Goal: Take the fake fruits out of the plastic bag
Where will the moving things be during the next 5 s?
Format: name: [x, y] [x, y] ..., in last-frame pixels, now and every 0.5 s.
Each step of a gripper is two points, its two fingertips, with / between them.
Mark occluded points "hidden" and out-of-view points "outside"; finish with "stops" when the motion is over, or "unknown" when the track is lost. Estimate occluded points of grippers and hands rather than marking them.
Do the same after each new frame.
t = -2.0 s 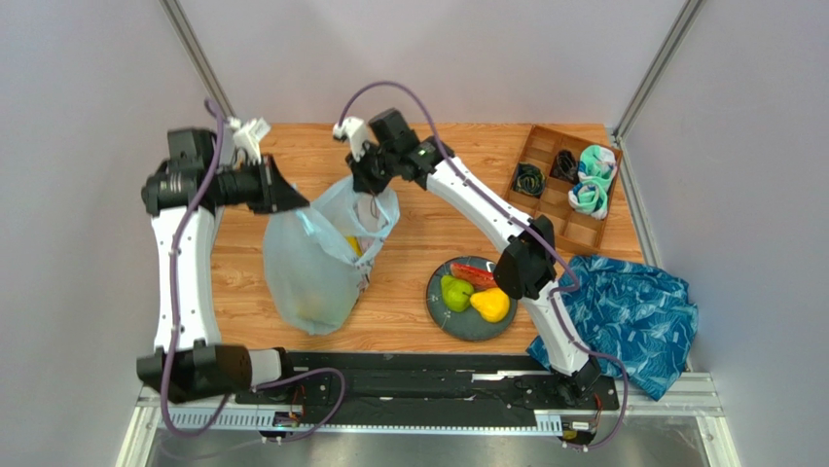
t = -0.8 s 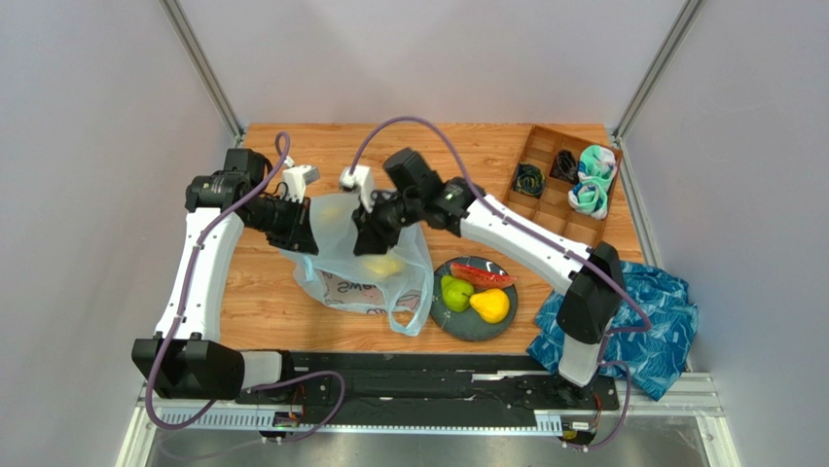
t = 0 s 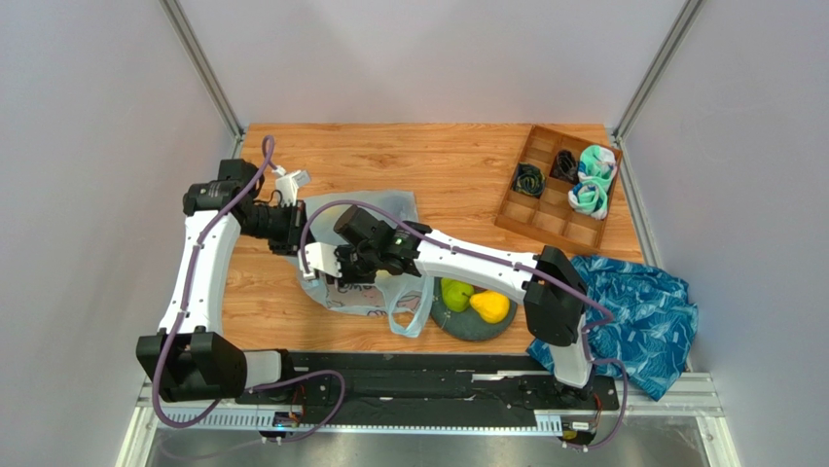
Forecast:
light blue plastic bag: [364, 257] [366, 256] [369, 252] [368, 245] [367, 238] [366, 236] [366, 239] [365, 242] [378, 237] [387, 230] [383, 232]
yellow mango: [381, 270] hidden hidden hidden hidden [396, 262] [391, 262] [385, 261] [391, 256] [405, 241] hidden
robot's left gripper: [325, 257]/[325, 257] [332, 255]/[332, 255] [339, 238]/[339, 238] [335, 239]/[335, 239] [338, 244]/[338, 244] [337, 250]/[337, 250] [338, 250]/[338, 250] [338, 250]/[338, 250] [337, 253]/[337, 253] [341, 253]/[341, 253] [344, 268]/[344, 268]
robot's right gripper: [344, 282]/[344, 277] [361, 303]/[360, 299] [361, 301]/[359, 296] [369, 296]/[367, 292] [391, 261]/[389, 256] [405, 266]/[402, 237] [418, 320]/[410, 284] [412, 308]/[411, 307] [456, 202]/[456, 202] [418, 246]/[435, 214] [383, 266]/[387, 259]

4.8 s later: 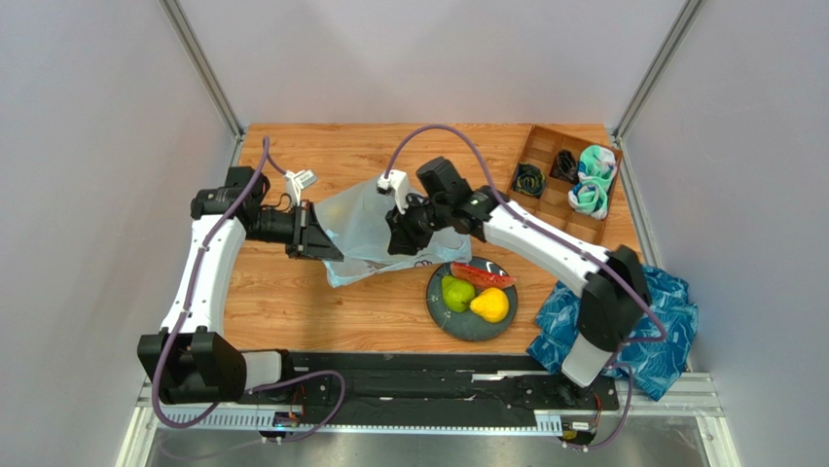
light blue plastic bag: [386, 232] [377, 234] [371, 241] [372, 252] [369, 259] [367, 261] [367, 261] [364, 252] [359, 230] [332, 234] [321, 237]
yellow mango: hidden hidden [385, 255] [386, 265] [391, 265] [394, 264] [394, 264] [384, 250] [360, 216] [326, 224] [319, 226]
robot's left gripper: [344, 258]/[344, 258] [343, 268]/[343, 268] [343, 279]/[343, 279] [345, 292]/[345, 292] [309, 185]/[327, 208] [406, 234]/[409, 265] [428, 263]/[429, 294] [436, 274]/[436, 274] [377, 126]/[377, 126] [326, 114]/[326, 114] [316, 115]/[316, 115]
robot's right gripper: [389, 252]/[393, 244] [364, 280]/[370, 270] [364, 250]/[394, 234] [372, 252]/[402, 234] [432, 202]/[460, 185] [505, 161]/[539, 158] [515, 176]/[547, 179] [523, 171]/[553, 177] [483, 165]/[506, 167] [387, 184]/[403, 167] [343, 241]/[367, 219]

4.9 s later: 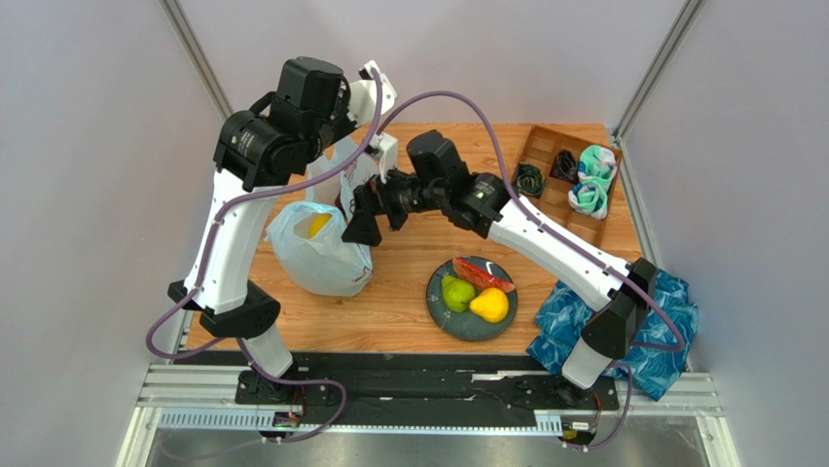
light blue plastic bag: [323, 237] [312, 235] [334, 166] [356, 224] [364, 249] [363, 249] [361, 250] [360, 249] [359, 246] [358, 243] [347, 243]
yellow mango: [319, 226] hidden hidden [361, 251] [357, 248] [353, 247] [351, 252] [350, 257] [349, 262] [348, 267] [364, 264]
robot's left gripper: [319, 116]/[319, 116] [296, 113]/[296, 113] [259, 64]/[259, 64] [314, 248]/[314, 248] [337, 238]/[337, 238] [337, 225]/[337, 225] [330, 250]/[330, 250] [334, 263]/[334, 263] [338, 275]/[338, 275] [339, 276]/[339, 276] [340, 268]/[340, 268]
robot's right gripper: [344, 235]/[366, 212] [361, 230]/[365, 227] [368, 108]/[368, 108] [404, 196]/[405, 194] [397, 224]/[404, 202] [361, 257]/[365, 245] [345, 266]/[369, 243] [341, 262]/[368, 240] [330, 257]/[356, 234] [343, 275]/[366, 252] [349, 280]/[362, 261]

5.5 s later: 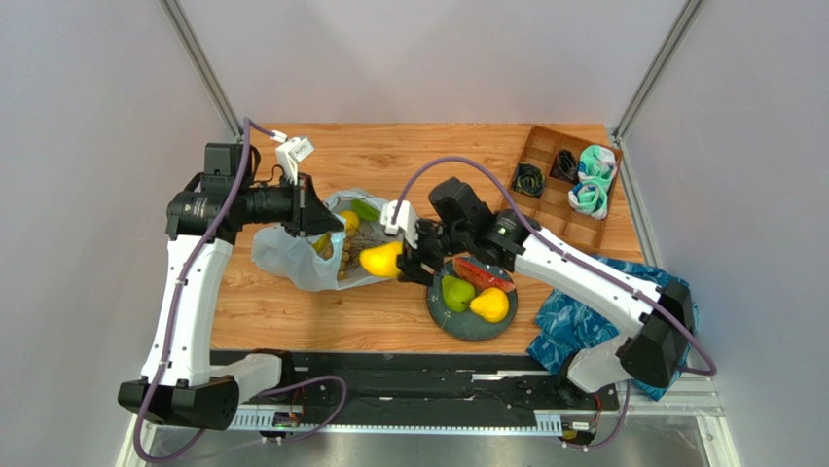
light blue plastic bag: [335, 243] [342, 244] [343, 246] [342, 247] [341, 246] [336, 256] [327, 272] [331, 272] [317, 283] [319, 301] [324, 301]
yellow mango: [382, 260] [454, 320] [456, 323] [467, 321] stops
long yellow fruit: [339, 229] [339, 229] [339, 229] [339, 230] [341, 229] [341, 234] [342, 246] hidden hidden hidden hidden
robot's left gripper: [343, 226]/[343, 226] [338, 222]/[338, 222] [337, 223]/[337, 223] [339, 228]/[339, 228] [339, 239]/[339, 239] [325, 260]/[325, 260] [276, 254]/[276, 254] [274, 257]/[274, 257] [307, 209]/[307, 209] [316, 252]/[316, 252] [314, 255]/[314, 255]
robot's right gripper: [400, 278]/[403, 250] [473, 335]/[472, 306] [470, 340]/[476, 315] [469, 341]/[480, 307] [438, 308]/[446, 269] [360, 261]/[366, 254] [325, 296]/[333, 278] [314, 280]/[325, 260] [294, 282]/[314, 252] [300, 330]/[310, 300] [313, 366]/[316, 336]

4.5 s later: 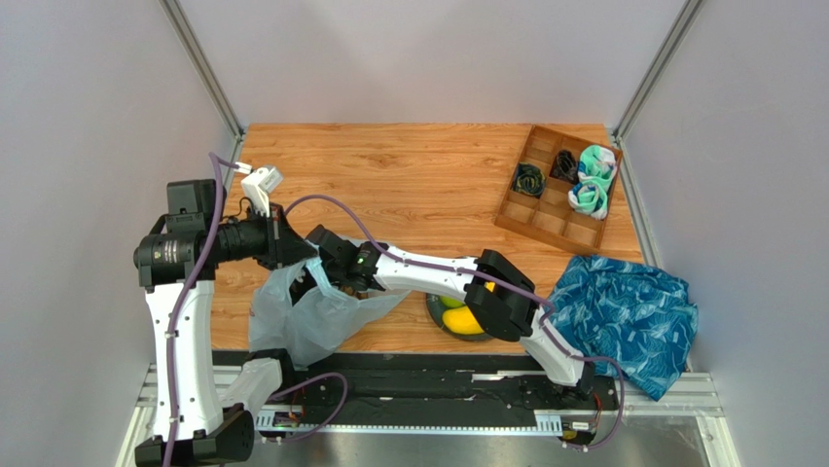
light blue plastic bag: [319, 301] [324, 301] [324, 301] [329, 284] stops
dark red apple: hidden hidden hidden [376, 226] [452, 287] [483, 296] hidden hidden hidden hidden [500, 303]
yellow pear: [491, 291] [491, 291] [491, 291] [491, 291] [491, 291] [491, 291] [490, 291] [488, 291] [486, 289] [483, 287] [477, 281]
robot's left gripper: [317, 251]/[317, 251] [314, 254]/[314, 254] [315, 253]/[315, 253] [312, 218]/[312, 218] [313, 199]/[313, 199] [312, 203]/[312, 203] stops
robot's right gripper: [298, 326]/[308, 296] [314, 365]/[318, 334] [314, 356]/[314, 333] [365, 246]/[370, 222] [454, 305]/[456, 276] [483, 314]/[487, 286] [513, 337]/[515, 307] [507, 336]/[510, 307] [502, 333]/[504, 300] [509, 336]/[514, 298] [517, 318]/[525, 284]

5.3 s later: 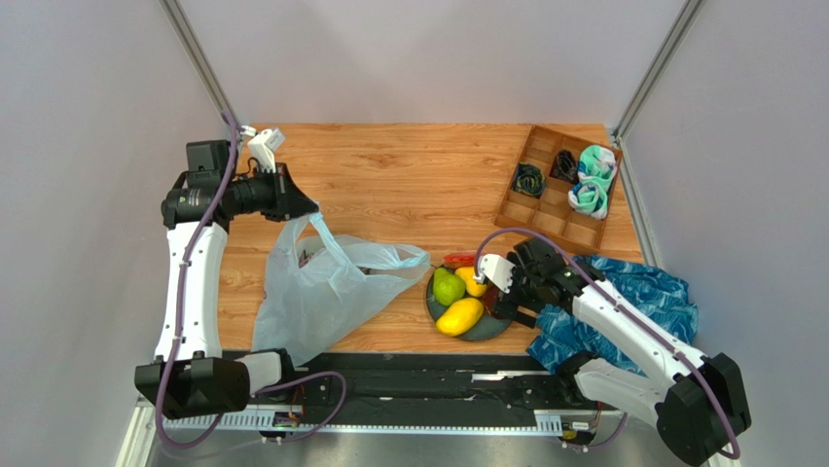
light blue plastic bag: [329, 286] [330, 289] [330, 291] [328, 277] [325, 209] [363, 212] [366, 231] [354, 261] [332, 300] [327, 309] [329, 309]
brown longan bunch: hidden hidden [354, 272] [354, 272] hidden [364, 223] [357, 240] [355, 271] [355, 311] [353, 320] [347, 314]
green starfruit: hidden hidden hidden hidden hidden [376, 194] hidden hidden [361, 290] hidden hidden
long yellow fruit: hidden hidden hidden hidden hidden [337, 213] hidden hidden [342, 300] [341, 303] [341, 308]
robot's left gripper: [317, 207]/[317, 207] [317, 211]/[317, 211] [315, 225]/[315, 225] [312, 206]/[312, 206] [287, 119]/[287, 119] [324, 259]/[324, 259] [327, 255]/[327, 255] [321, 262]/[321, 262] [313, 259]/[313, 259] [315, 268]/[315, 268] [315, 268]/[315, 268]
robot's right gripper: [516, 316]/[525, 283] [519, 308]/[531, 268] [404, 244]/[412, 212] [382, 233]/[382, 231] [362, 132]/[362, 132] [425, 263]/[433, 251] [383, 252]/[386, 239] [348, 263]/[353, 255] [317, 314]/[320, 300] [322, 312]/[333, 278] [336, 312]/[345, 276]

